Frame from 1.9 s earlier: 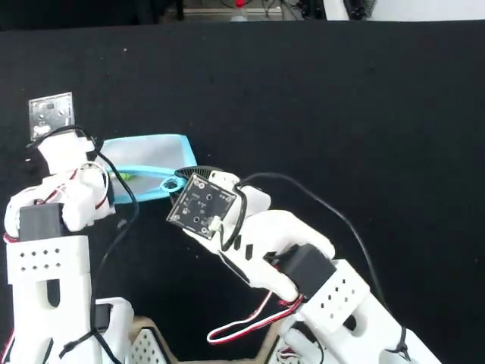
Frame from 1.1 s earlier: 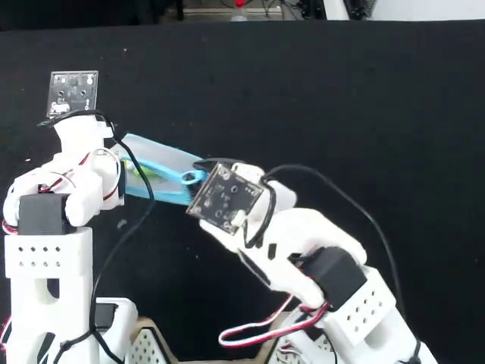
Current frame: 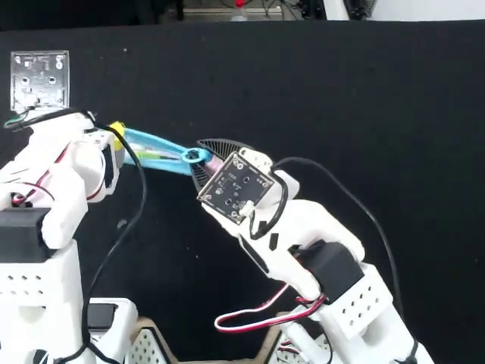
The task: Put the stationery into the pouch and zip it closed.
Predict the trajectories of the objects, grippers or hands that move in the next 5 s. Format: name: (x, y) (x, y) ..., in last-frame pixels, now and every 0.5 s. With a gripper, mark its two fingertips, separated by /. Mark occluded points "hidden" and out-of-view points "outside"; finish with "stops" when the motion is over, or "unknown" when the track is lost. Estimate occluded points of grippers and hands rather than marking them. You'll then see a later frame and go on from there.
translucent blue zip pouch: (152, 153) (152, 164) (155, 156) (153, 147) (155, 147) (166, 157) (165, 158) (164, 158) (166, 157) (174, 154) (182, 151)
left gripper: (106, 123)/(118, 122) (104, 140)/(116, 140) (97, 150)/(125, 158) (86, 146)/(119, 151) (86, 127)/(110, 122) (104, 134)/(130, 130) (119, 170)/(146, 171) (144, 204)/(178, 219) (152, 187)/(192, 213) (141, 176)/(184, 195) (139, 169)/(178, 181)
right gripper: (191, 149)/(197, 142) (183, 139)/(188, 132) (178, 136)/(184, 130) (177, 143)/(183, 136) (179, 157)/(184, 150) (178, 161)/(183, 153) stops

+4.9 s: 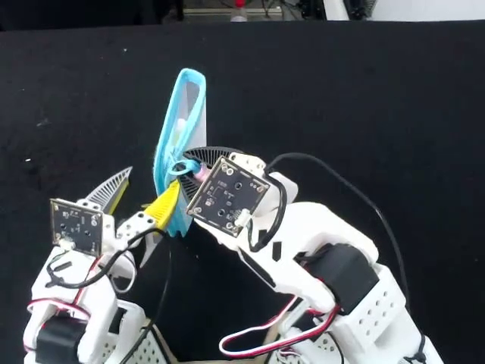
translucent blue zip pouch: (181, 151) (184, 153) (183, 165) (188, 167) (195, 170) (201, 174) (198, 173) (190, 168) (167, 155) (145, 142) (166, 133)
left gripper: (132, 167)/(178, 180) (165, 179)/(179, 183) (164, 191)/(173, 198) (166, 195)/(175, 203) (169, 198)/(178, 207) (171, 200)/(180, 209) (169, 201)/(178, 211) (164, 202)/(174, 211) (159, 163)/(168, 170) (153, 125)/(161, 129) (189, 111)/(196, 115)
right gripper: (177, 161)/(183, 153) (177, 161)/(183, 153) (196, 148)/(202, 140) (228, 131)/(236, 123) (257, 123)/(265, 116) (272, 125)/(278, 120) (269, 138)/(282, 127) (260, 171)/(290, 146) (274, 174)/(295, 159) (289, 178)/(300, 171) (295, 180)/(302, 176)

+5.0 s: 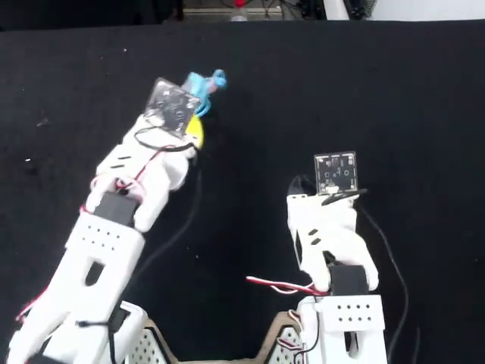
translucent blue zip pouch: (166, 133) (189, 182) (199, 201) stops
left gripper: (189, 111)/(196, 115) (195, 117)/(213, 124) (167, 133)/(188, 138) (127, 174)/(141, 176) (120, 212)/(128, 213) (125, 229)/(132, 230) (136, 219)/(143, 221) (124, 200)/(131, 200) (107, 226)/(114, 225) (124, 228)/(130, 228) (121, 232)/(128, 232)
right gripper: (295, 180)/(302, 176) (294, 181)/(301, 178) (294, 182)/(301, 178) (283, 185)/(289, 181) (284, 206)/(291, 202) (292, 230)/(299, 227) (291, 240)/(298, 237) stops

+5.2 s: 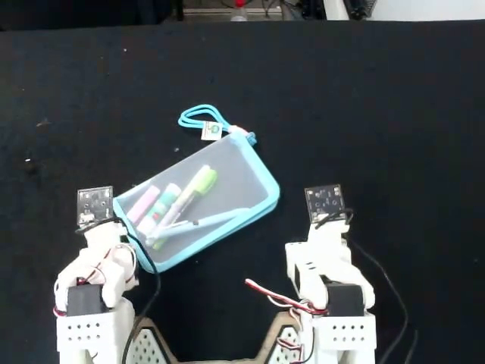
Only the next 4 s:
translucent blue zip pouch: (199, 201) (220, 193) stops
left gripper: (114, 234)/(121, 234) (176, 235)/(183, 239) (141, 242)/(148, 243) (122, 235)/(129, 236) stops

